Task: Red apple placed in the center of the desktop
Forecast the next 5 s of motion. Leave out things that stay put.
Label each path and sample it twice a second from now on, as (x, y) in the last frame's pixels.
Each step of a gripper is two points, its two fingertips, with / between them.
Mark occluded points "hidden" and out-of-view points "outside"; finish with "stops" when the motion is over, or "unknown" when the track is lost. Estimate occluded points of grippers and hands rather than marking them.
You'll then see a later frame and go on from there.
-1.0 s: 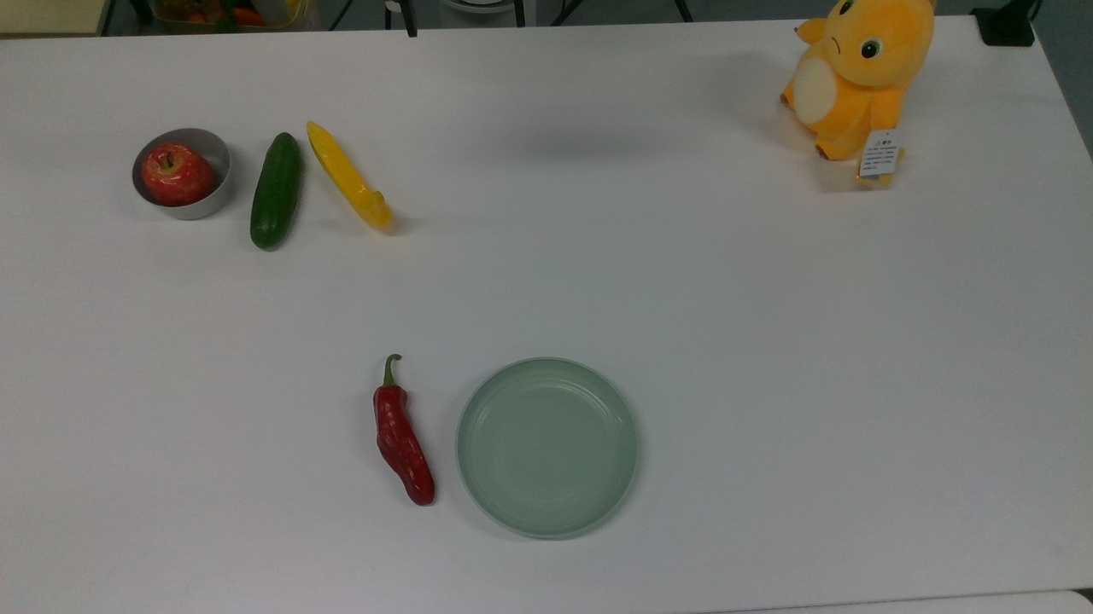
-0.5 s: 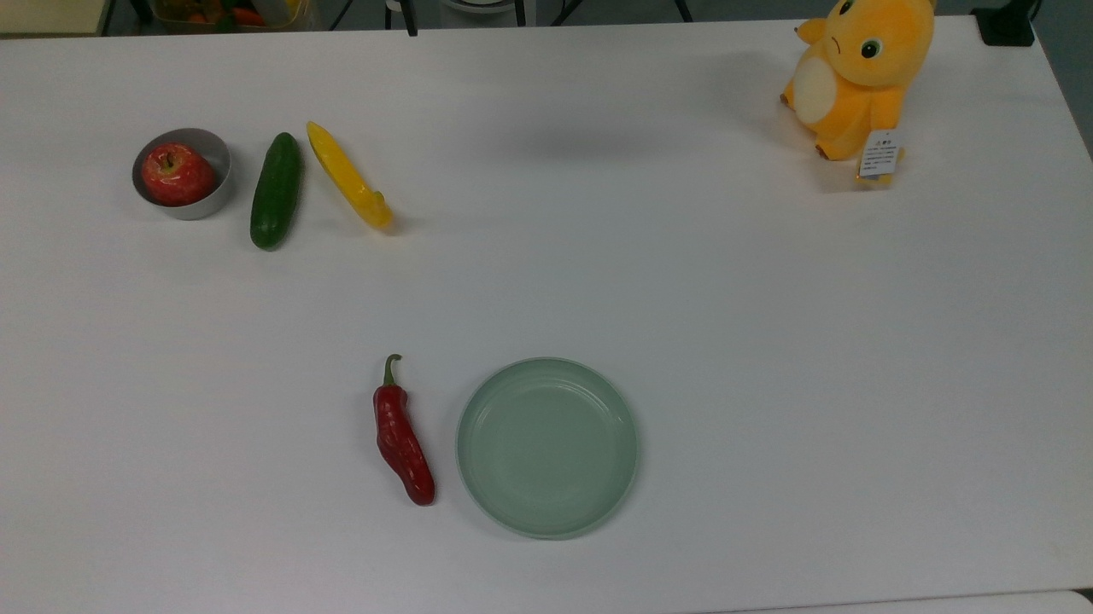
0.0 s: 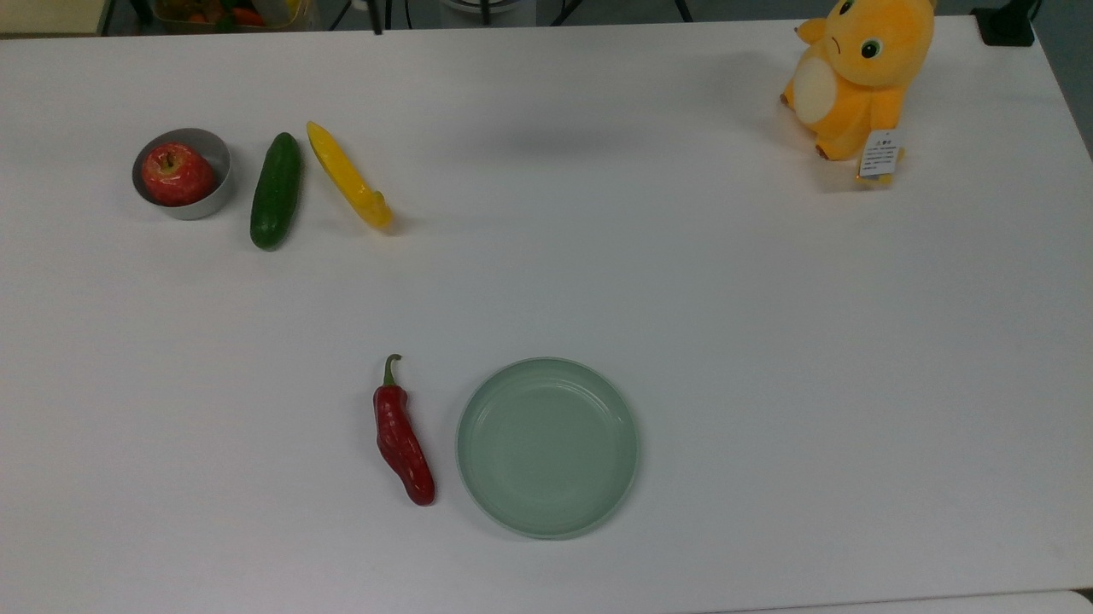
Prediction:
red apple: (178, 176) (178, 176) (178, 176) (178, 176) (178, 176) (180, 177) (181, 177) (165, 155) (173, 96) (258, 33) (374, 39)
gripper: (378, 29)/(475, 20) (228, 56)/(318, 28) (151, 117)/(232, 90) (133, 156)/(210, 132) (147, 182)/(219, 158) (152, 188)/(219, 164) (158, 187)/(210, 168) (145, 172)/(199, 154) (134, 97)/(198, 84) (210, 21)/(277, 6) (367, 26)/(434, 16)

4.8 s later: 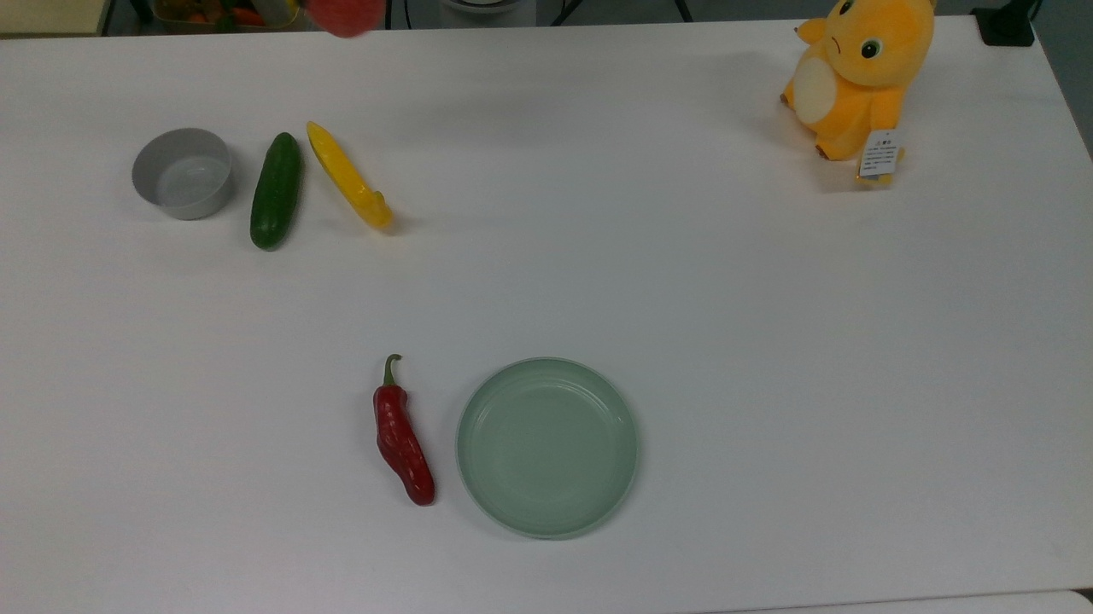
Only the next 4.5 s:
red apple: (345, 2) (427, 106) (494, 197) (515, 240) (514, 254) stops
gripper: outside (422, 103)/(487, 97) (466, 205)/(524, 197) (489, 252)/(544, 246) (487, 262)/(542, 255) (478, 260)/(551, 251) (452, 181)/(536, 176) (412, 23)/(506, 25) outside (384, 7)/(481, 6)

